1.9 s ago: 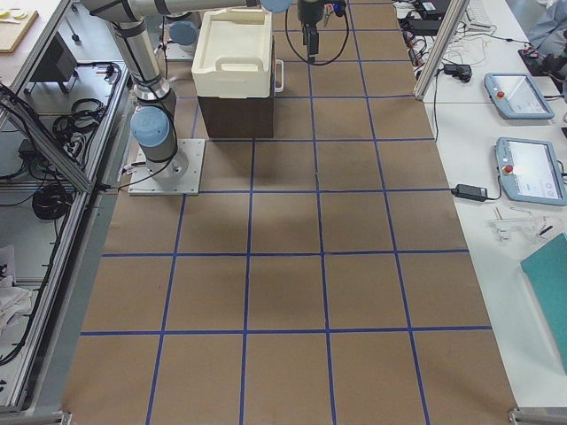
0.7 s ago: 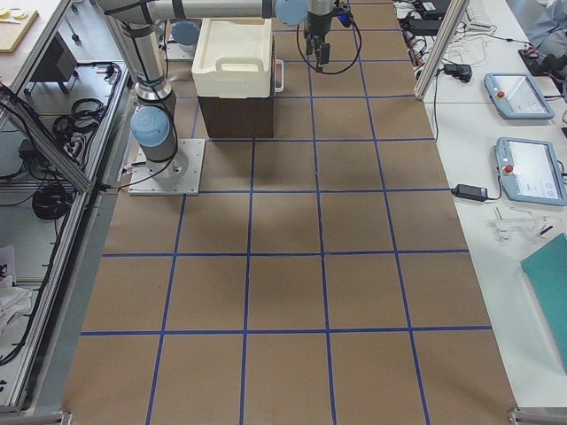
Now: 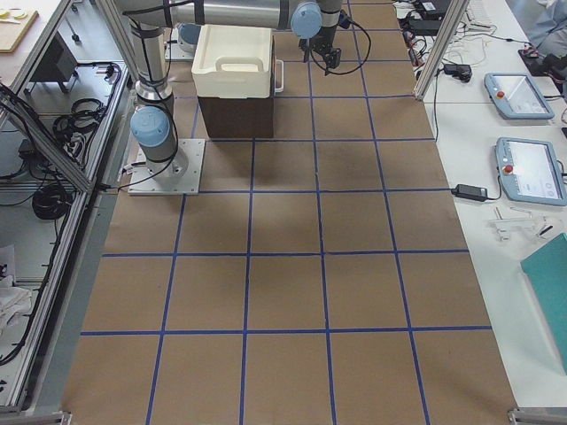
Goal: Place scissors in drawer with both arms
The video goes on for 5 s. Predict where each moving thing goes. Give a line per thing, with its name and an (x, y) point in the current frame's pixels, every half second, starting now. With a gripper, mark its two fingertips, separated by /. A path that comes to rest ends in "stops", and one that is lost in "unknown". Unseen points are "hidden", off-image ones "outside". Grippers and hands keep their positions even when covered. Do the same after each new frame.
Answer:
robot's left gripper: outside outside outside (330, 2)/(314, 4) (335, 7)/(319, 8) (336, 13)/(322, 13) (336, 15)/(322, 15) (333, 16)/(326, 16) (334, 14)/(328, 14) (337, 10)/(330, 10) (338, 4)/(331, 4)
robot's right gripper: (306, 62)/(325, 74) (285, 57)/(305, 71) (292, 57)/(314, 67) (293, 65)/(315, 71) (290, 69)/(311, 73) (287, 72)/(307, 77) (283, 73)/(303, 79) (282, 74)/(302, 80) (280, 74)/(299, 81) stops

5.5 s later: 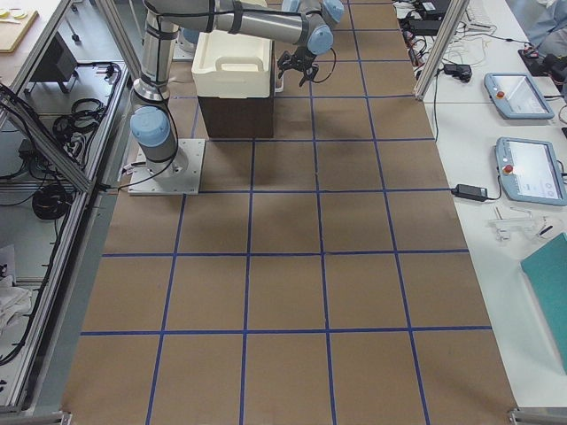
wooden drawer with white handle: (253, 80) (253, 80) (257, 80) (261, 80) (264, 80) (270, 80) (276, 80) (283, 81) (287, 81) (291, 81) (295, 81)
robot's right gripper: (280, 78)/(299, 86) (280, 78)/(300, 85) (282, 78)/(302, 85) (287, 78)/(307, 84) (293, 77)/(313, 82) (300, 80)/(321, 84) (305, 80)/(326, 83) (311, 81)/(332, 84) (317, 80)/(337, 83) (322, 80)/(343, 81) (325, 81)/(346, 81)

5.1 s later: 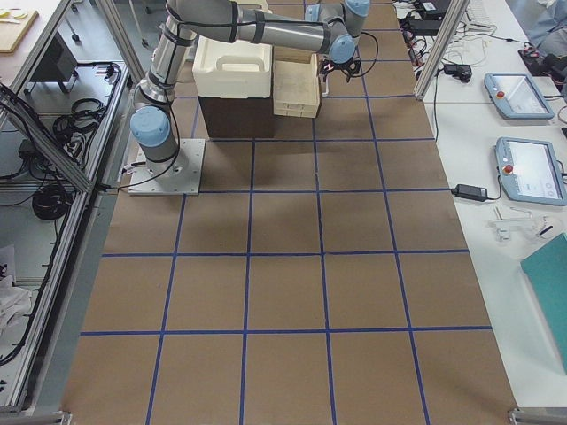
robot's left gripper: outside outside outside (326, 0)/outside (330, 8)/(322, 7) (330, 18)/(322, 17) (323, 31)/(314, 31) (313, 44)/(305, 43) (303, 57)/(295, 55) (301, 62)/(293, 60) (301, 63)/(291, 61)
robot's right gripper: (325, 81)/(347, 82) (327, 81)/(348, 81) (328, 79)/(349, 80) (329, 74)/(351, 75) (328, 64)/(351, 66) (314, 60)/(338, 66) (314, 56)/(335, 67) (312, 58)/(330, 70) (311, 60)/(329, 72) (312, 59)/(326, 74) (316, 58)/(325, 74)

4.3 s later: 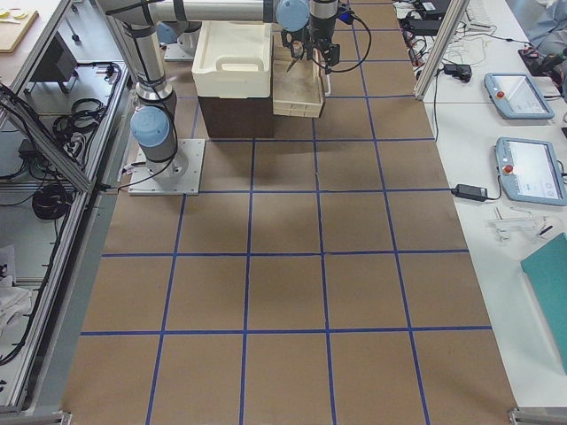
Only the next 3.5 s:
orange-handled scissors: (296, 54) (297, 62) (298, 70) stops
robot's left gripper: (301, 60)/(293, 58) (300, 63)/(292, 61) (306, 59)/(290, 56) (318, 32)/(299, 36) (323, 2)/(312, 12) outside outside outside
robot's right gripper: (311, 60)/(327, 74) (314, 59)/(325, 74) (317, 59)/(324, 75) (316, 58)/(323, 74) (314, 56)/(321, 72) (307, 49)/(315, 65) (301, 49)/(308, 66) (300, 50)/(307, 67)

